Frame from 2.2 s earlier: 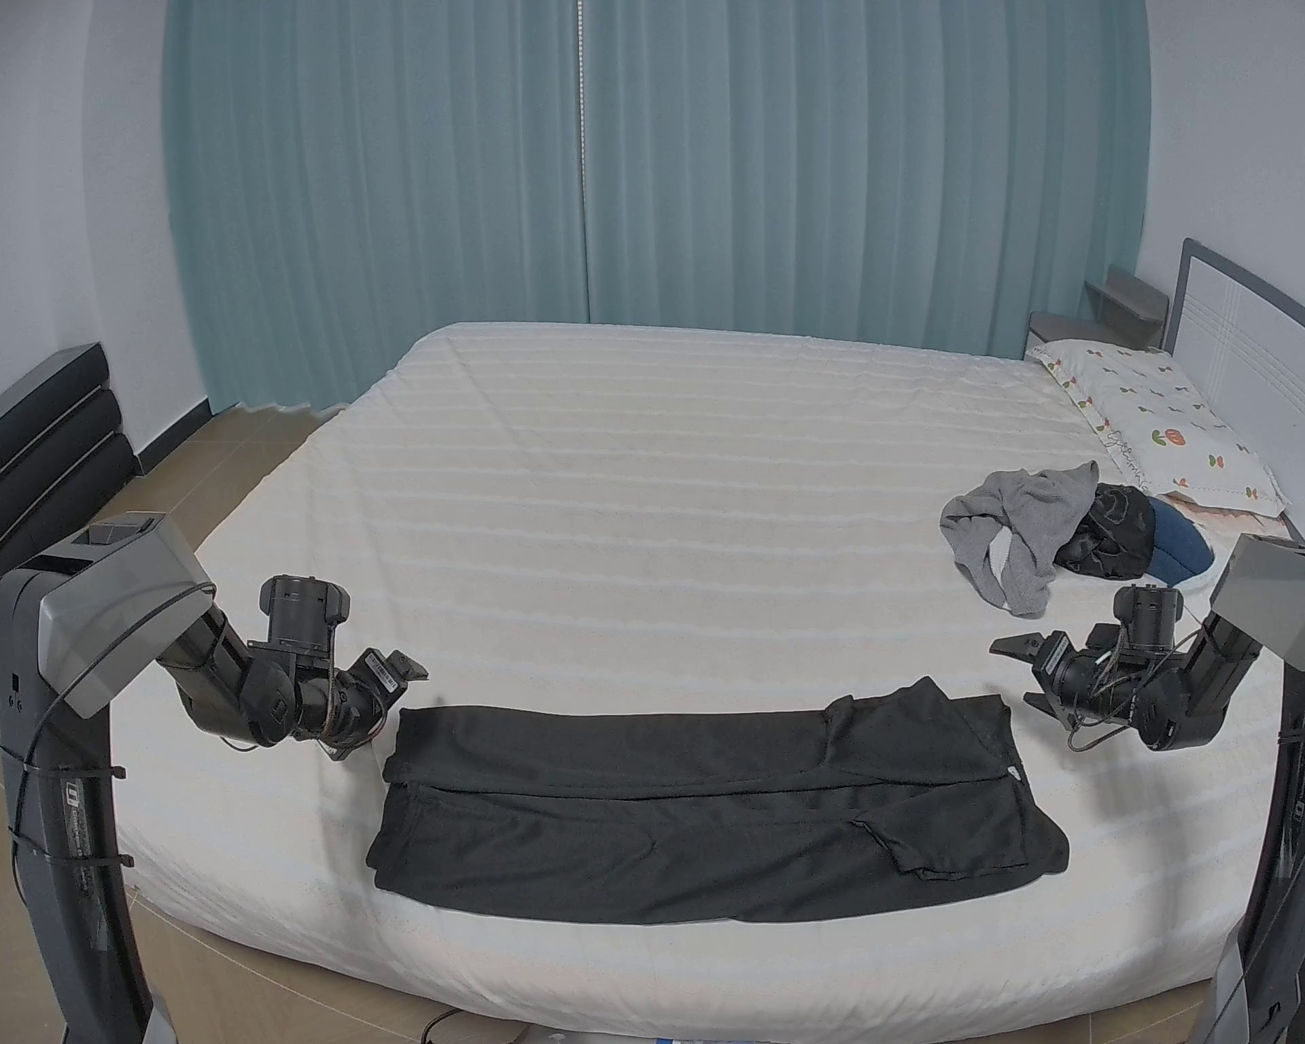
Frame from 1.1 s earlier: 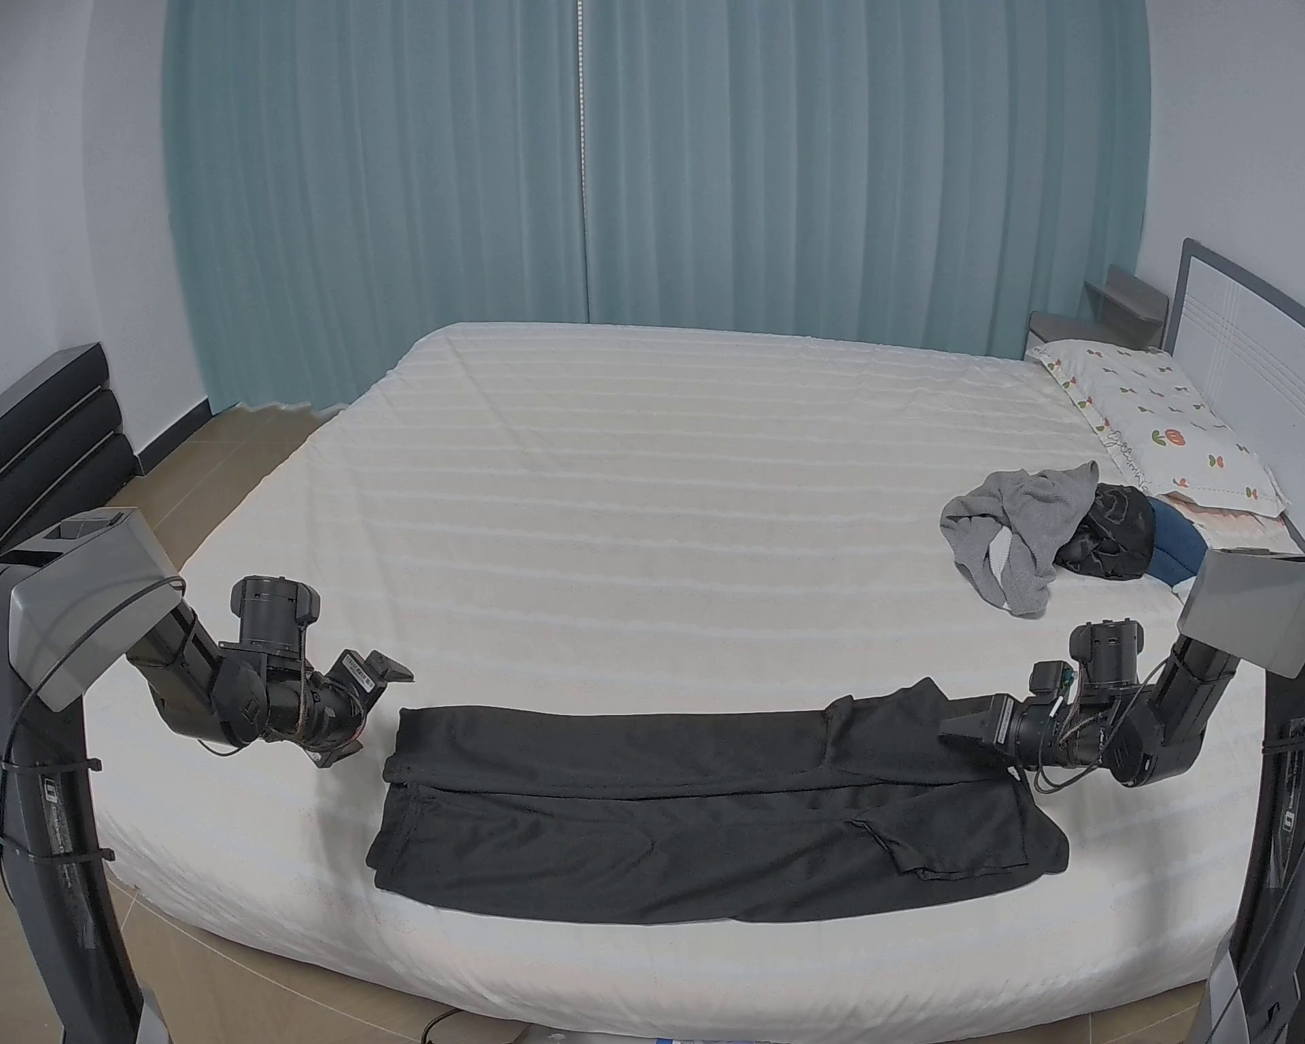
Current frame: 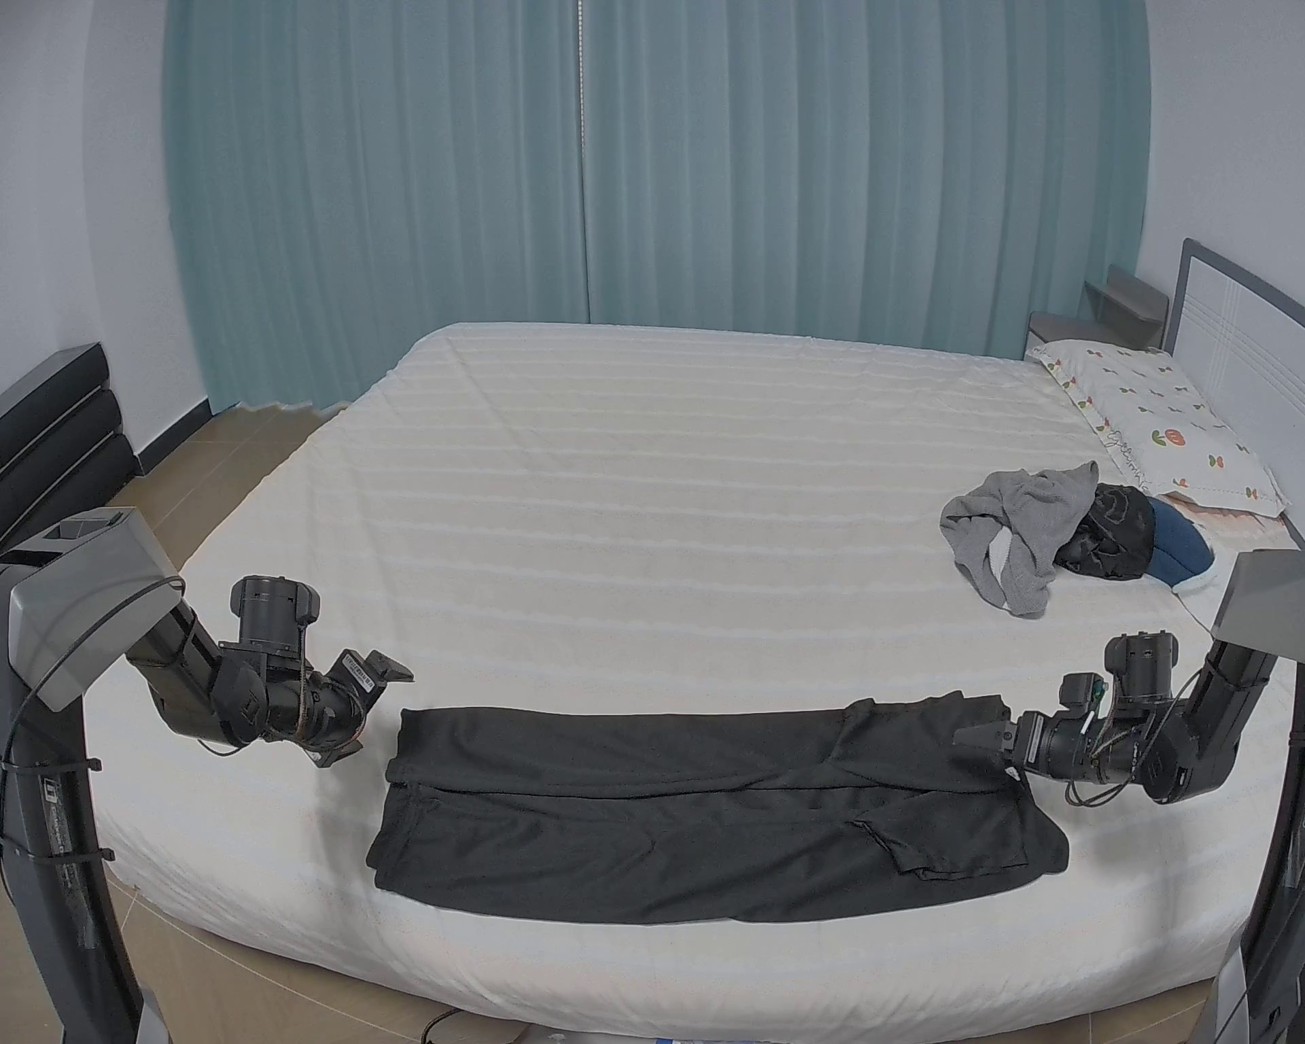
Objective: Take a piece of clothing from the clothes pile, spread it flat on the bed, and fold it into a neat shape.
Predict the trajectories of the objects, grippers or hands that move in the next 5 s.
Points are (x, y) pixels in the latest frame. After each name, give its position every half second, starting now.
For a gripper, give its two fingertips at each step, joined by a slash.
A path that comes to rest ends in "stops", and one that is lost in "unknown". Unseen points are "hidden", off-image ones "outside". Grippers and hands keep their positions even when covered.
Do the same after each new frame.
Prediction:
black garment: (720, 810) (720, 810) (720, 810) (720, 810) (719, 803) (716, 783) (714, 767) stops
robot's left gripper: (360, 744)/(408, 679) (360, 744)/(408, 679) (360, 744)/(408, 679) (360, 744)/(408, 679) (362, 746)/(411, 680) (362, 774)/(424, 720) (403, 745)/(468, 697) (431, 750)/(455, 737) (412, 752)/(416, 749) stops
robot's right gripper: (961, 723)/(1008, 740) (861, 663)/(917, 694) (811, 655)/(868, 694) (793, 659)/(849, 700) (866, 646)/(918, 702) (927, 683)/(969, 743) (938, 693)/(977, 754) (940, 697)/(979, 756) (946, 705)/(989, 758) (959, 704)/(1003, 750) (962, 718)/(1006, 757)

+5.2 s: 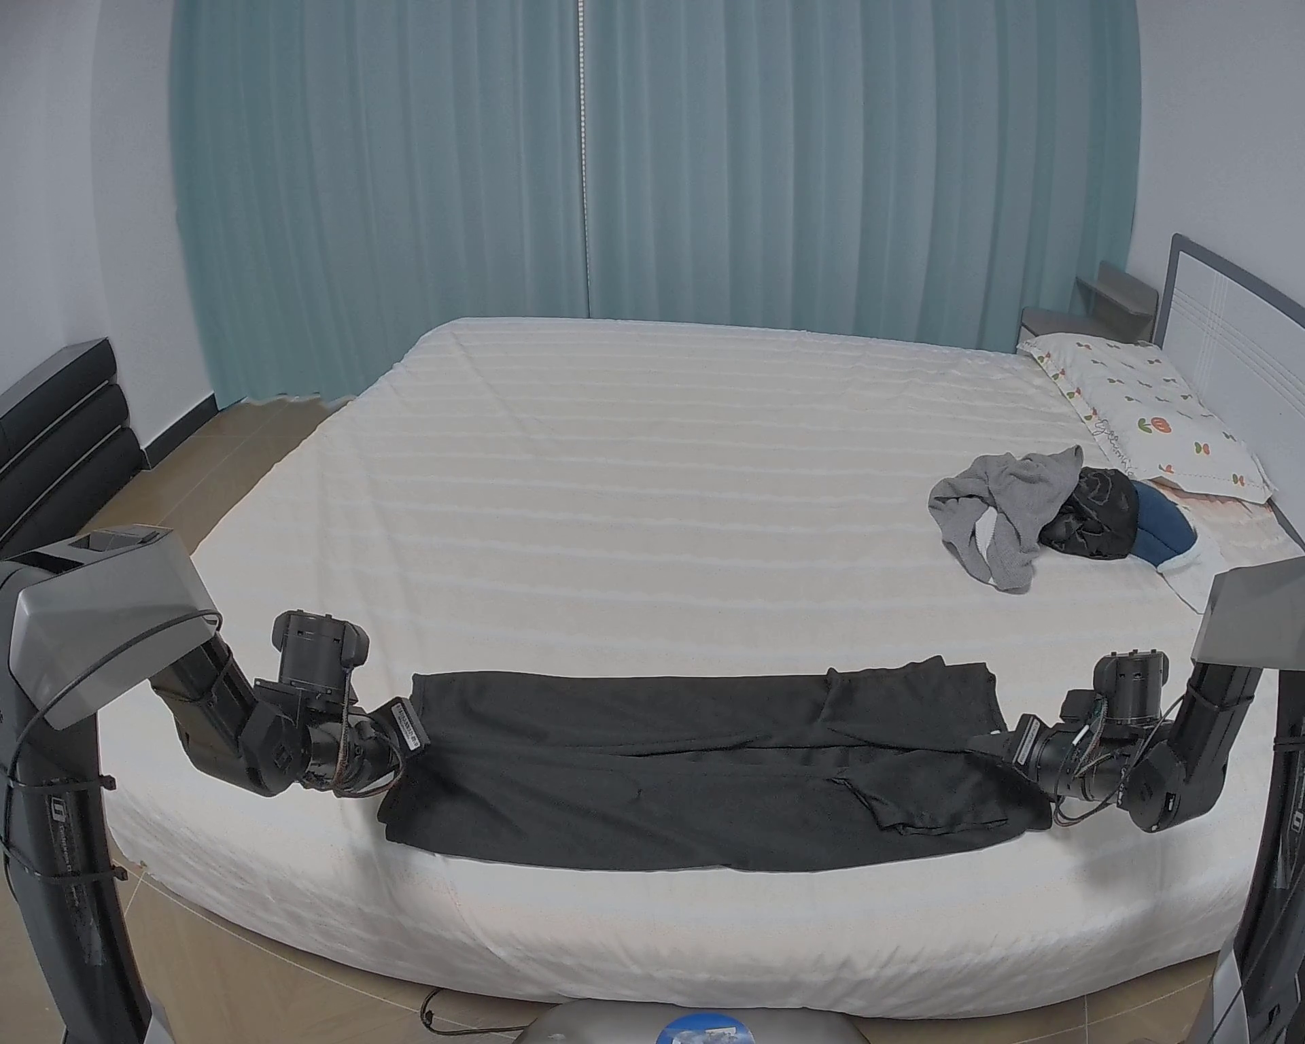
robot's left gripper: (411, 750)/(415, 748) (406, 749)/(411, 747) (402, 747)/(406, 744) (371, 771)/(436, 730) (356, 733)/(421, 683) (388, 721)/(460, 693) (393, 732)/(464, 706) (402, 705)/(471, 672) (405, 744)/(477, 723) (428, 748)/(455, 740) (430, 733)/(437, 731)
robot's right gripper: (978, 736)/(995, 749) (998, 725)/(1000, 728) (995, 730)/(998, 732) (980, 701)/(1016, 746) (1008, 667)/(1032, 728) (1008, 667)/(1027, 731) stops

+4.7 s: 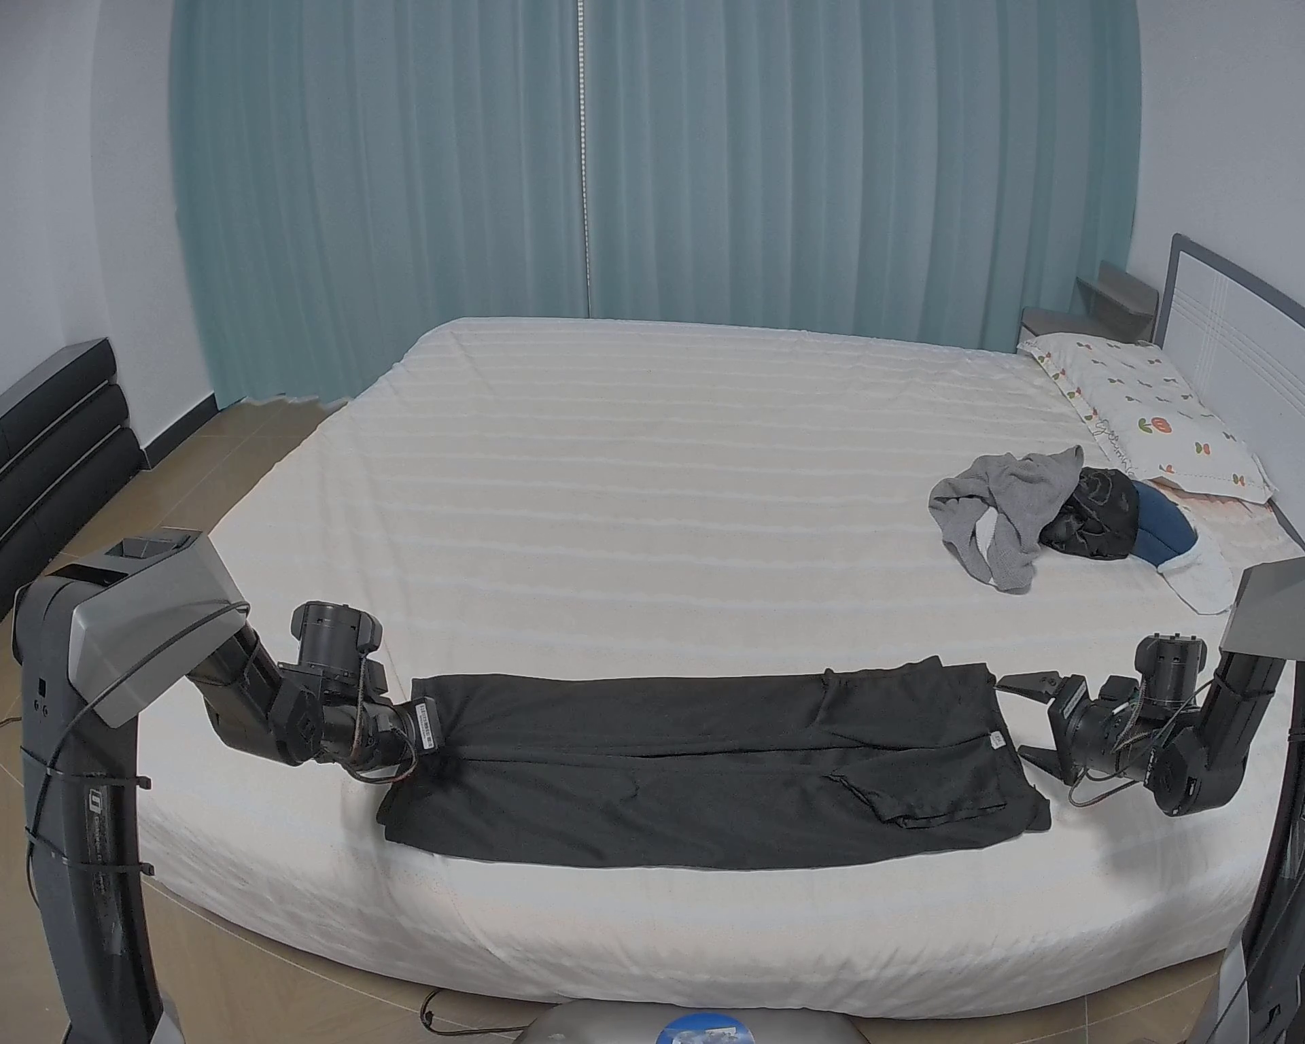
black garment: (714, 765) (709, 763) (703, 760) (697, 754) (692, 749) (688, 745) (687, 744) (684, 744) (661, 744) (625, 743) (613, 743)
robot's left gripper: (436, 745)/(443, 743) (421, 721)/(429, 719) (403, 701)/(410, 698) (389, 689)/(396, 686) (391, 689)/(397, 686) (397, 675)/(404, 672) (407, 679)/(414, 675) (391, 677)/(398, 673) (363, 667)/(369, 663) (308, 635)/(313, 630) (347, 651)/(353, 647)

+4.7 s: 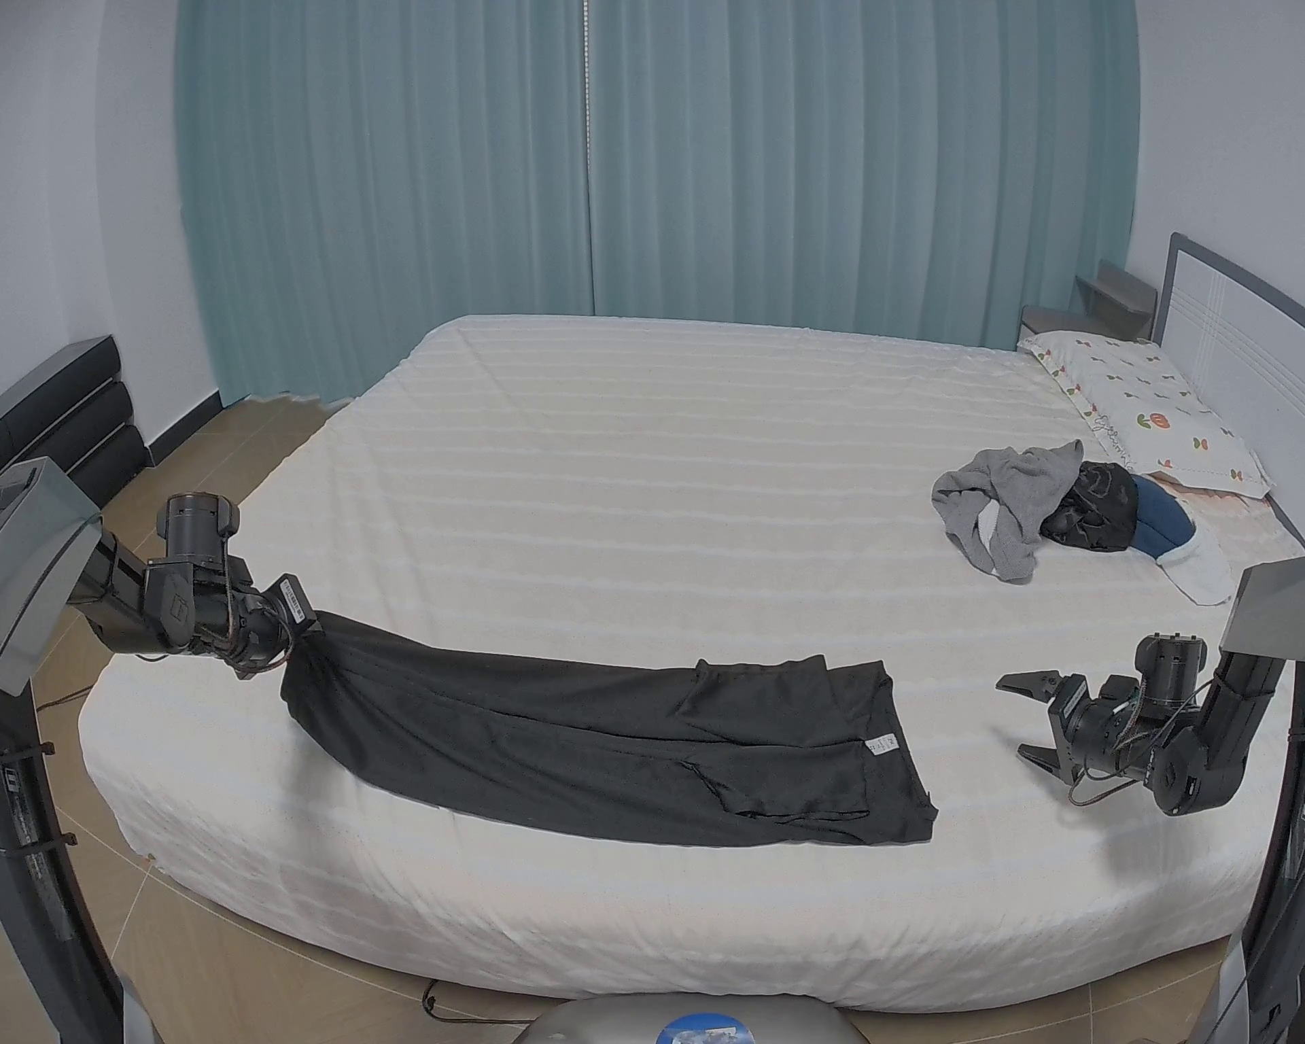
black garment: (608, 742) (616, 744) (611, 737) (607, 730) (593, 725) (542, 728) (510, 738) (512, 748) (514, 746) (514, 746) (520, 718)
robot's left gripper: (319, 637)/(324, 633) (350, 650)/(356, 646) (363, 635)/(369, 630) (400, 630)/(406, 624) (439, 615)/(446, 609) (502, 621)/(510, 615) (560, 635)/(568, 630) (594, 676)/(631, 660) (558, 700)/(651, 658) (488, 735)/(567, 672) (426, 723)/(477, 639)

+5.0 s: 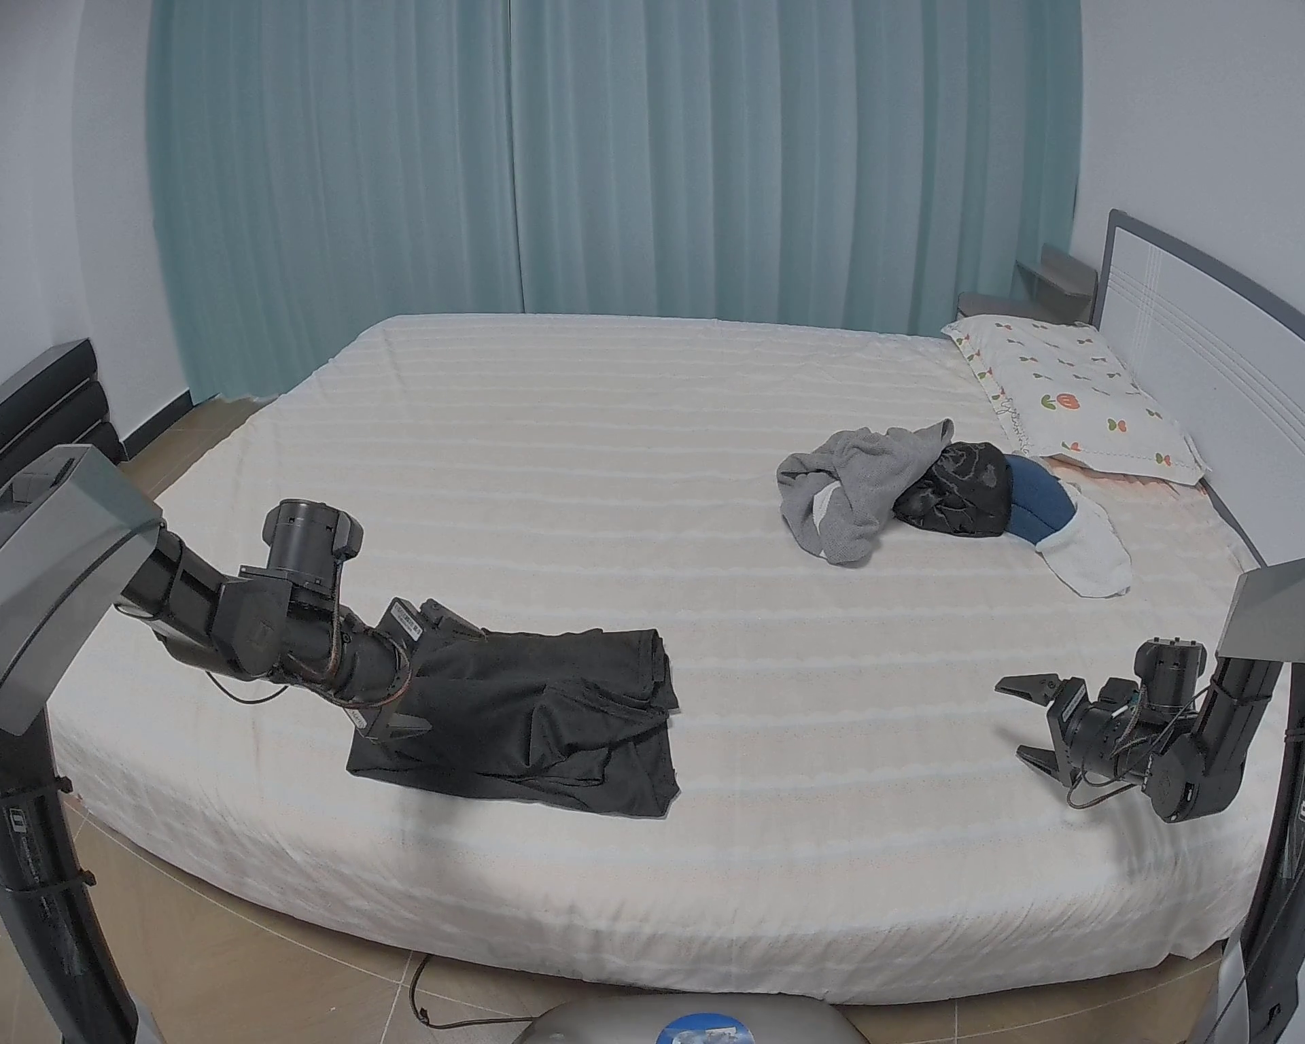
black garment: (520, 718) (572, 719) (624, 720) (681, 725) (739, 731) (775, 740) (763, 750) stops
robot's left gripper: (426, 723)/(477, 639) (398, 716)/(436, 625) (401, 727)/(439, 636) (402, 729)/(439, 639) (402, 730)/(440, 640) (404, 733)/(443, 643) stops
robot's right gripper: (1003, 678)/(1023, 740) (981, 678)/(1005, 739) (916, 664)/(952, 722) (841, 658)/(902, 704) (823, 661)/(904, 680) (832, 675)/(913, 688) (879, 708)/(884, 708) (834, 690)/(896, 700) (796, 696)/(879, 705) (880, 731)/(885, 732) (916, 778)/(924, 778)

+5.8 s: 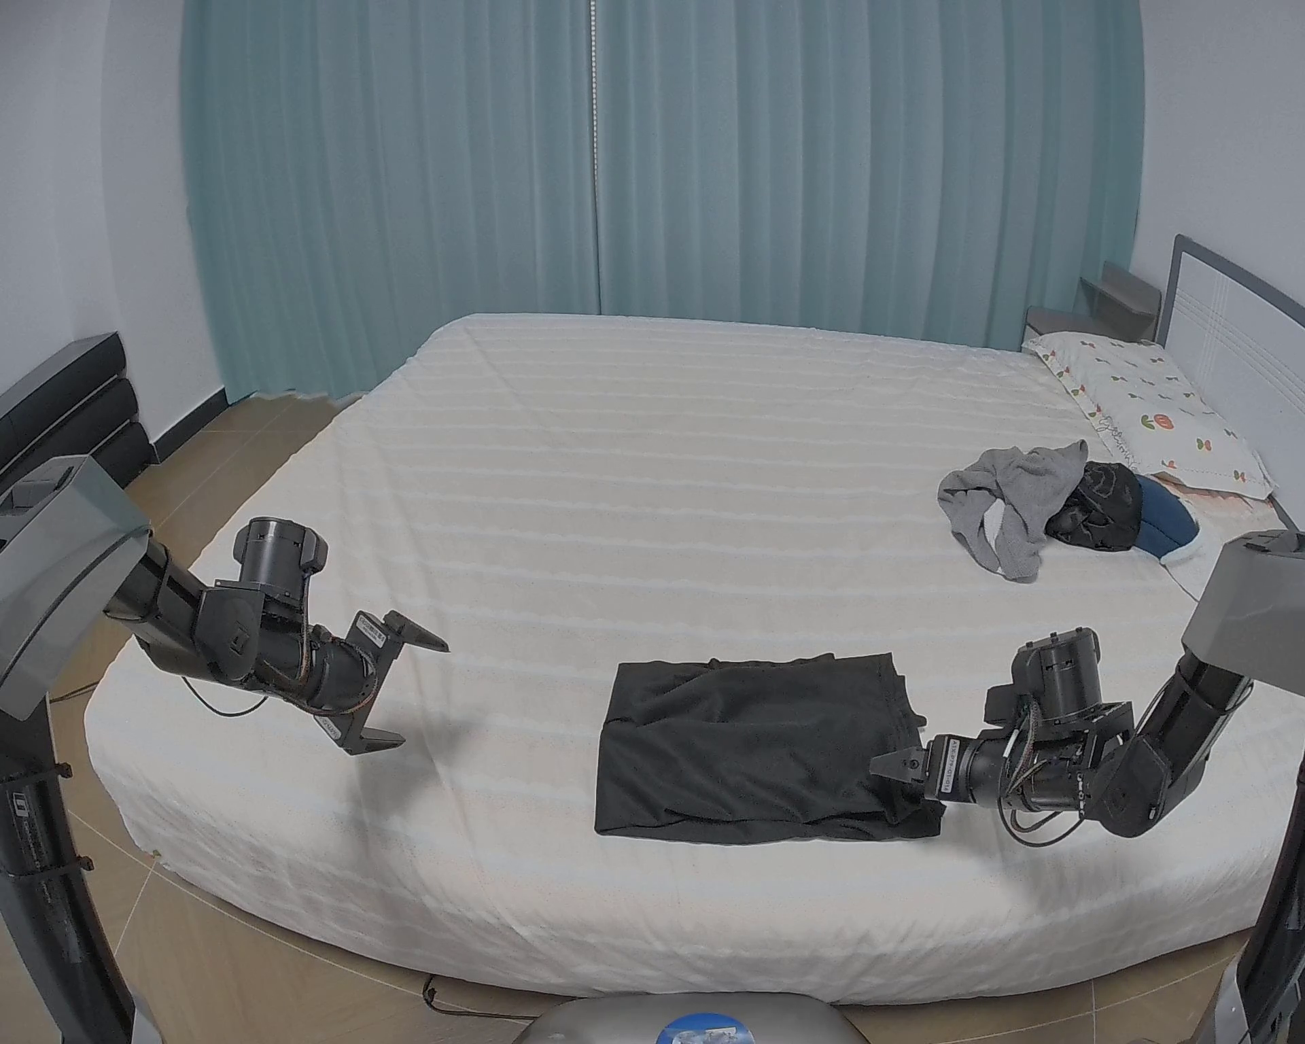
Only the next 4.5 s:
black garment: (765, 750) (765, 750) (766, 750) (768, 770) stops
robot's left gripper: (403, 738)/(445, 651) (403, 738)/(445, 651) (403, 738)/(445, 651) (404, 738)/(446, 652) (405, 739)/(447, 653) (428, 740)/(476, 655) (526, 710)/(588, 637) (576, 714)/(647, 655) (613, 707)/(638, 687) (609, 690)/(614, 686)
robot's right gripper: (876, 758)/(949, 769) (937, 777)/(941, 777) (906, 763)/(975, 773) (873, 654)/(936, 689) (849, 653)/(907, 686) (893, 668)/(896, 670) (900, 667)/(902, 669) stops

